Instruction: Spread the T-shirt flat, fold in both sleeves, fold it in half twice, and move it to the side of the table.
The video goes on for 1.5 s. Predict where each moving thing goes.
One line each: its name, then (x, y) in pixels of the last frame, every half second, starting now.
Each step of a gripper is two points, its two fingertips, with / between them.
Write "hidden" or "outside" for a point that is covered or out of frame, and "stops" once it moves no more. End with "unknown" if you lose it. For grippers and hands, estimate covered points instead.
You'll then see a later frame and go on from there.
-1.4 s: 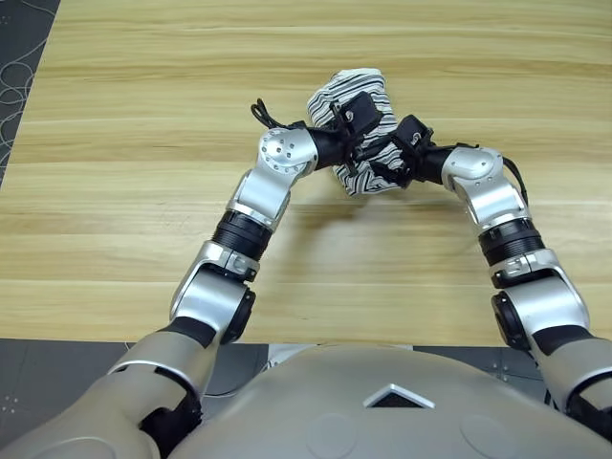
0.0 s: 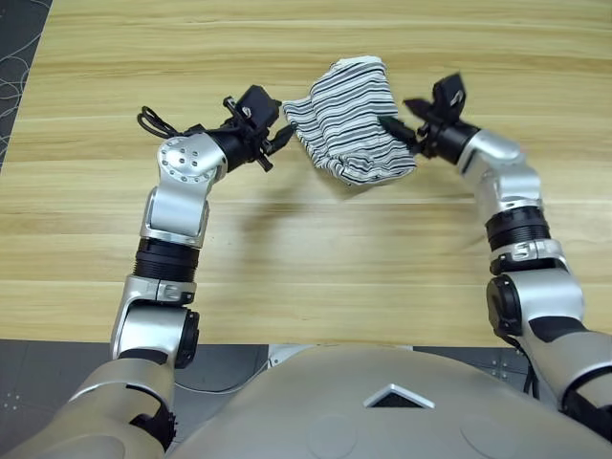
black and white striped T-shirt: (353, 122) (324, 128) (488, 115) (520, 146)
left gripper: (281, 102)/(295, 125) (274, 65)/(294, 89) (236, 57)/(263, 77) (207, 90)/(234, 99)
right gripper: (378, 118)/(404, 101) (312, 144)/(338, 124) (488, 125)/(522, 107) outside

